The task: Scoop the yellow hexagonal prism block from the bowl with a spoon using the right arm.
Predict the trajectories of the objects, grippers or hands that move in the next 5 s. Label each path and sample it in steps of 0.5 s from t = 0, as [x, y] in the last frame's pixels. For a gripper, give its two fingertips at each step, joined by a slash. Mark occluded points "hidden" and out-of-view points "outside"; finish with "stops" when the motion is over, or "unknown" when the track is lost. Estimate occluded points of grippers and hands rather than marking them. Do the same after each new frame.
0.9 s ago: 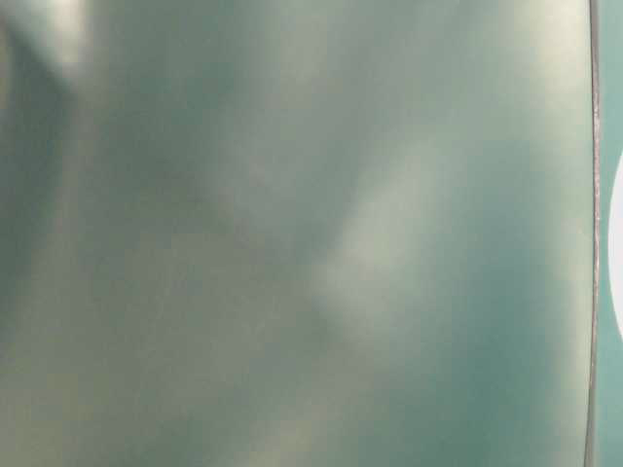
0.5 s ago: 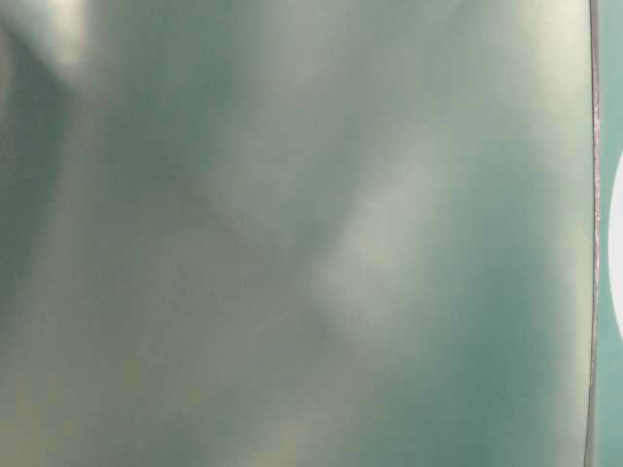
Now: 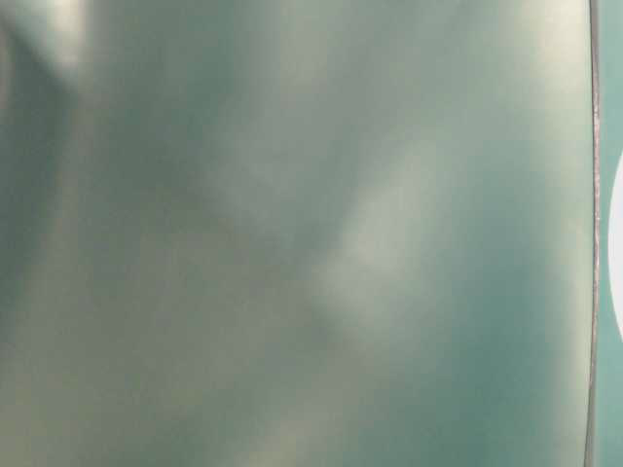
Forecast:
red plastic spoon: hidden hidden hidden hidden hidden hidden hidden [586, 86] [585, 112] [584, 110] [586, 117]
black robot gripper: outside outside outside outside outside outside outside [529, 36]/[537, 19] [566, 100]/[567, 90] [602, 126]/[601, 117] [620, 143]/[621, 134]

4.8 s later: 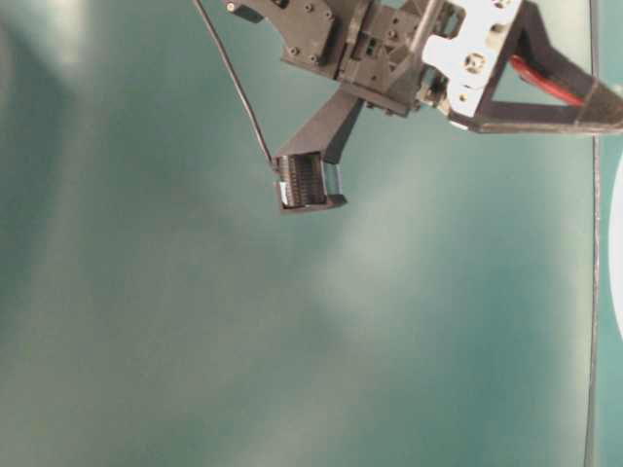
red plastic spoon: [584, 99] [588, 141] [591, 183] [594, 212] [595, 218] [596, 221] [595, 204] [593, 186] [591, 169] [588, 151] [520, 213]
black robot gripper: [621, 126]/[621, 117] [618, 165]/[620, 156] [614, 204]/[618, 195] [610, 231]/[615, 222] [606, 236]/[611, 226] [606, 239]/[611, 228] [615, 228]/[619, 219] [621, 217]/[621, 207] [620, 202]/[621, 193] [619, 187]/[621, 178] [495, 173]/[504, 164]

